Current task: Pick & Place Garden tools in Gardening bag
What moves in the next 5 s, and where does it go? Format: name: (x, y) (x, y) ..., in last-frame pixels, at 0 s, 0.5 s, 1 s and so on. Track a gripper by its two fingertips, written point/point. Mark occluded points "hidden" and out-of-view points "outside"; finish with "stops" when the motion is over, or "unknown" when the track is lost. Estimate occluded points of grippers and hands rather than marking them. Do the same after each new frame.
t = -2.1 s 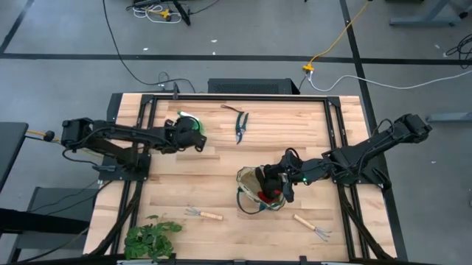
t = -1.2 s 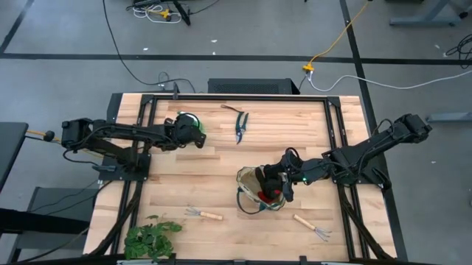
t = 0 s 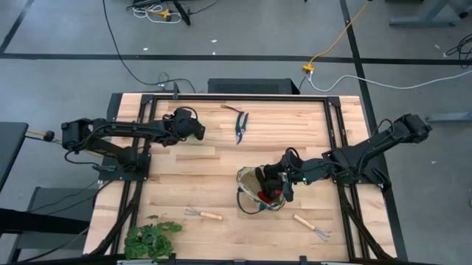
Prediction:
green spray bottle: (192, 126) (192, 126) (192, 126) (192, 126) (192, 126) (195, 133) (206, 145) (217, 159) (237, 173) (248, 178) (256, 181)
robot's left gripper: (184, 117)/(199, 122) (187, 119)/(201, 125) (186, 117)/(201, 123) (188, 118)/(199, 122) (191, 119)/(197, 121) (196, 125)/(202, 128) (206, 136)/(211, 140) (221, 149)/(223, 156) (243, 167)/(244, 176) (259, 175)/(260, 184) (262, 175)/(263, 184)
robot's right gripper: (264, 183)/(266, 171) (264, 183)/(266, 170) (264, 182)/(266, 170) (264, 183)/(266, 170) (264, 183)/(266, 170) (264, 183)/(266, 170) (264, 183)/(266, 170) (263, 179)/(266, 167) (263, 172)/(267, 160) (271, 166)/(275, 154) (273, 164)/(276, 152)

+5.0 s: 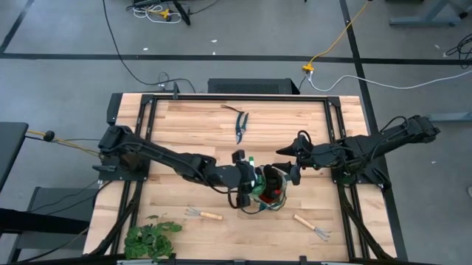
robot's left gripper: (262, 175)/(263, 184) (262, 174)/(263, 183) (261, 174)/(263, 184) (261, 173)/(263, 186) (261, 169)/(263, 187) (254, 167)/(256, 186) (245, 157)/(249, 176) (243, 155)/(247, 173) stops
robot's right gripper: (273, 164)/(276, 152) (273, 164)/(276, 152) (273, 165)/(276, 152) (273, 165)/(276, 152) (273, 165)/(276, 152) (273, 165)/(276, 152) (271, 172)/(271, 160) (260, 184)/(258, 175) (255, 183)/(254, 174) (253, 184)/(252, 176) (250, 188)/(249, 180)

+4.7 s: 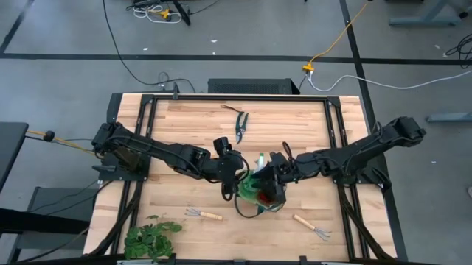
robot's left gripper: (241, 154)/(245, 172) (241, 154)/(245, 172) (246, 167)/(248, 186) (252, 174)/(253, 193) (253, 180)/(253, 198) (253, 182)/(253, 199) (253, 184)/(252, 202) (253, 186)/(252, 203) stops
robot's right gripper: (252, 186)/(251, 178) (252, 188)/(251, 179) (266, 175)/(267, 167) (276, 164)/(279, 156) (277, 161)/(281, 154) (267, 168)/(271, 161) (265, 169)/(268, 162) (269, 162)/(273, 155) (262, 156)/(267, 150) (256, 154)/(260, 148) (251, 157)/(253, 150)

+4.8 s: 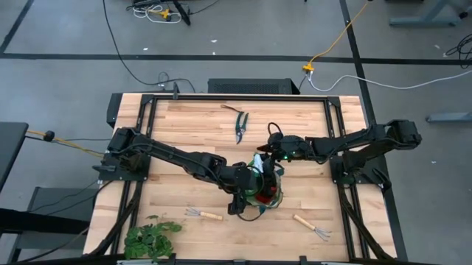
green spray bottle: (254, 180) (250, 181) (246, 181) (243, 181) (241, 182) (264, 172) stops
canvas gardening bag with green handles: (260, 187) (258, 186) (257, 185) (256, 185) (256, 186) (271, 183) stops
black and red gloves: (267, 185) (265, 184) (263, 183) (263, 182) (262, 184) (280, 182) stops
robot's left gripper: (252, 188)/(251, 205) (249, 190)/(248, 205) (244, 190)/(244, 203) (247, 183)/(247, 197) (230, 152)/(233, 166) stops
robot's right gripper: (254, 156)/(257, 149) (249, 161)/(250, 154) (251, 173)/(249, 166) (253, 171)/(252, 164) (280, 191)/(281, 185) (291, 203)/(291, 197) (305, 223)/(307, 218) (313, 228)/(315, 225) (313, 226)/(315, 223) (316, 227)/(318, 224) (313, 231)/(316, 227)

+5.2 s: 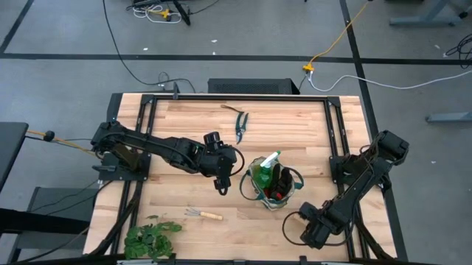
hand fork with wooden handle: (311, 227) (311, 227) (313, 227) (313, 226) (313, 224) (312, 221) (309, 212) (303, 195) (296, 178) (290, 179) (285, 178)
robot's left gripper: (230, 152)/(234, 166) (230, 152)/(234, 166) (230, 152)/(234, 165) (232, 152)/(235, 166) (246, 152)/(250, 166) (255, 150)/(260, 164) stops
robot's right gripper: (312, 229)/(314, 226) (312, 228)/(314, 225) (312, 229)/(314, 225) (313, 229)/(315, 226) (317, 231)/(319, 229) (324, 226)/(325, 224) (312, 204)/(313, 202) (298, 185)/(299, 182) (296, 180)/(297, 177) (290, 186)/(290, 183) (284, 181)/(285, 179)

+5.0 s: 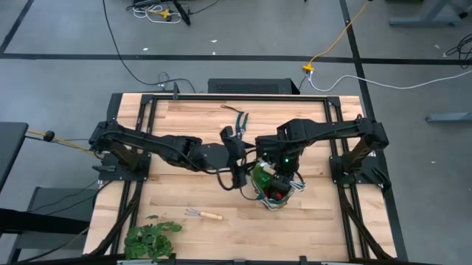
hand fork with wooden handle: (285, 178) (281, 180) (276, 181) (270, 184) stops
robot's left gripper: (255, 147)/(259, 162) (227, 126)/(233, 142) (222, 126)/(227, 142) (222, 126)/(227, 142) (222, 126)/(227, 142) (223, 125)/(228, 141) stops
robot's right gripper: (284, 181)/(285, 179) (282, 189)/(283, 187) (279, 184)/(281, 181) (274, 184)/(277, 179) (278, 178)/(281, 173) (282, 163)/(283, 159) (282, 163)/(283, 159) (278, 161)/(280, 158) (274, 159)/(276, 155) (271, 159)/(272, 155) (270, 169)/(272, 165)

